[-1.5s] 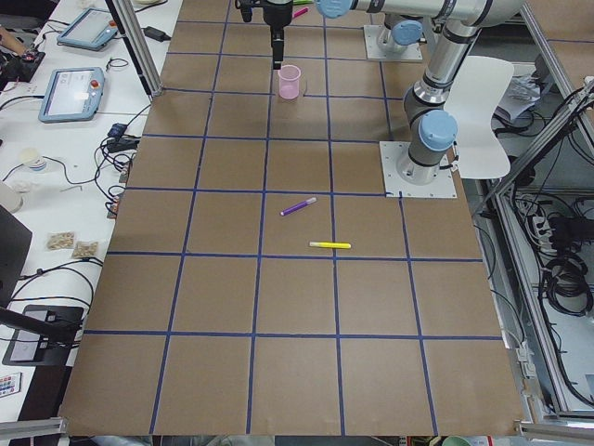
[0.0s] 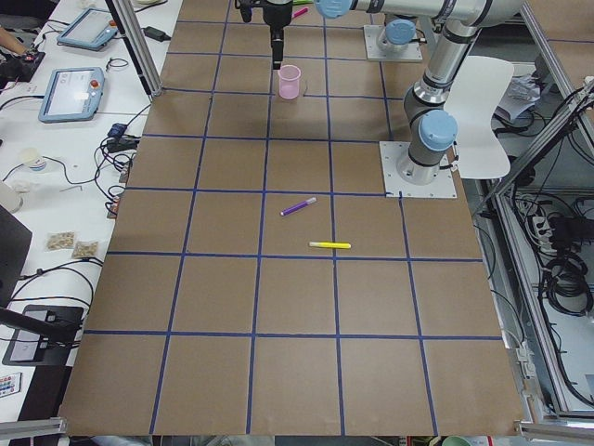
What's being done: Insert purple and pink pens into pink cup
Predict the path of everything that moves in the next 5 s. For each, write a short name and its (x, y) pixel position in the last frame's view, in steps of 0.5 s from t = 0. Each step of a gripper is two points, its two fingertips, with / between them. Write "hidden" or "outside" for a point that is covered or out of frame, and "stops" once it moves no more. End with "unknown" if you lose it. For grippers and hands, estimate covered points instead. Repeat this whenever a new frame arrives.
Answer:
robot's right gripper: outside outside outside outside (305, 3)/outside (308, 10)/(296, 2) (310, 15)/(298, 8) (307, 15)/(302, 12) (308, 13)/(305, 12) (304, 4)/(302, 2) outside

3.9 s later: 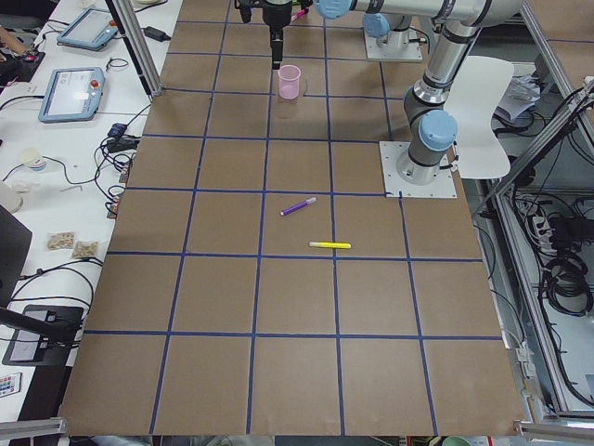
pink pen: (298, 15) hidden hidden hidden hidden hidden (288, 46) (290, 56) (292, 71) (291, 78) (290, 79)
robot's left gripper: (276, 69)/(275, 49) (276, 69)/(275, 49) (276, 69)/(275, 49) (277, 70)/(275, 50) (276, 70)/(277, 50) (276, 70)/(277, 50) (276, 70)/(277, 51) (277, 75)/(278, 55) (278, 78)/(279, 58) (277, 81)/(279, 61) (275, 105)/(277, 84)
robot's right gripper: (307, 14)/(304, 13) (306, 7)/(304, 5) outside (286, 2)/(284, 0) (290, 12)/(288, 9) (292, 20)/(289, 18) (295, 34)/(291, 32) (300, 45)/(296, 43) (303, 54)/(299, 52) (305, 59)/(301, 58) (309, 61)/(295, 55)

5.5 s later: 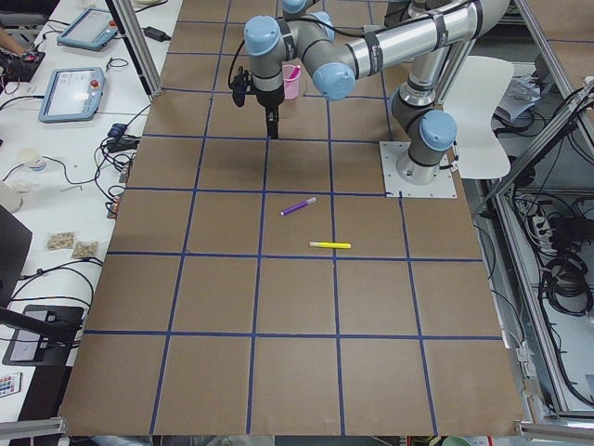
purple pen: (298, 206) (298, 206) (298, 206) (298, 206) (298, 206) (298, 206) (298, 206) (298, 206) (296, 204) (288, 196) (281, 187)
robot's left gripper: (275, 139)/(275, 116) (279, 167)/(278, 144) (281, 190)/(276, 168) (286, 202)/(277, 181) (289, 208)/(278, 188) (295, 213)/(283, 193) (297, 218)/(285, 199) (298, 220)/(286, 201) (294, 216)/(289, 207) (291, 213)/(289, 209) (276, 199)/(274, 195)
robot's right gripper: (306, 46)/(287, 36) (296, 11)/outside outside outside (294, 3)/outside (294, 4)/outside outside stops

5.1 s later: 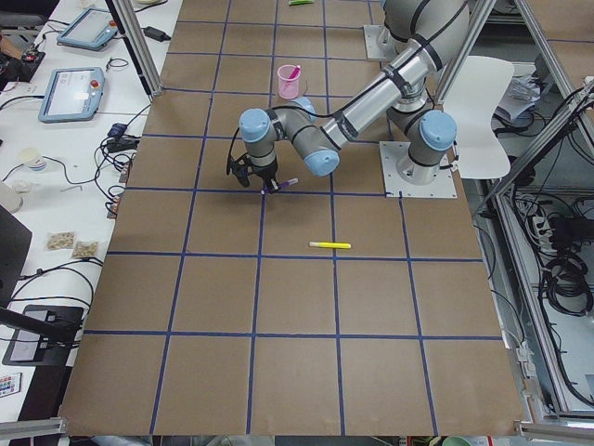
purple pen: (279, 186) (271, 156) (267, 123) (270, 94) (275, 73) (278, 61) (280, 50) (278, 51) (277, 52) (280, 62) (284, 72)
robot's left gripper: (273, 193)/(271, 189) (266, 164)/(264, 161) (258, 127)/(256, 124) (263, 97)/(262, 93) (270, 74)/(269, 71) (276, 58)/(275, 54) (275, 49)/(274, 46) (275, 51)/(274, 48) (273, 51)/(271, 48) (277, 54)/(275, 51) (279, 59)/(277, 56)

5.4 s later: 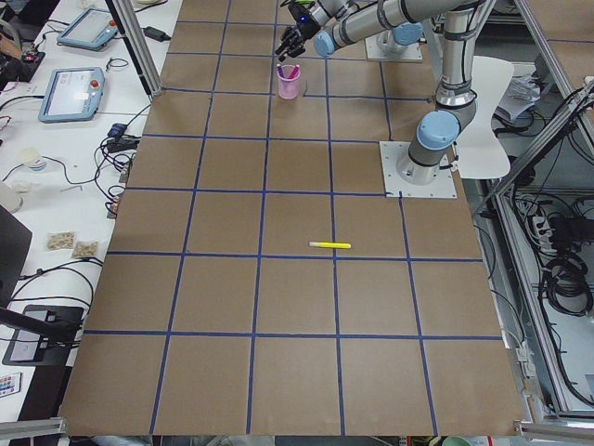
robot's left gripper: (279, 60)/(277, 57) (282, 56)/(276, 41) (277, 46)/(273, 29) (269, 42)/(266, 26) (268, 59)/(266, 42) (272, 76)/(269, 57) (267, 76)/(264, 58) (270, 73)/(270, 54) stops

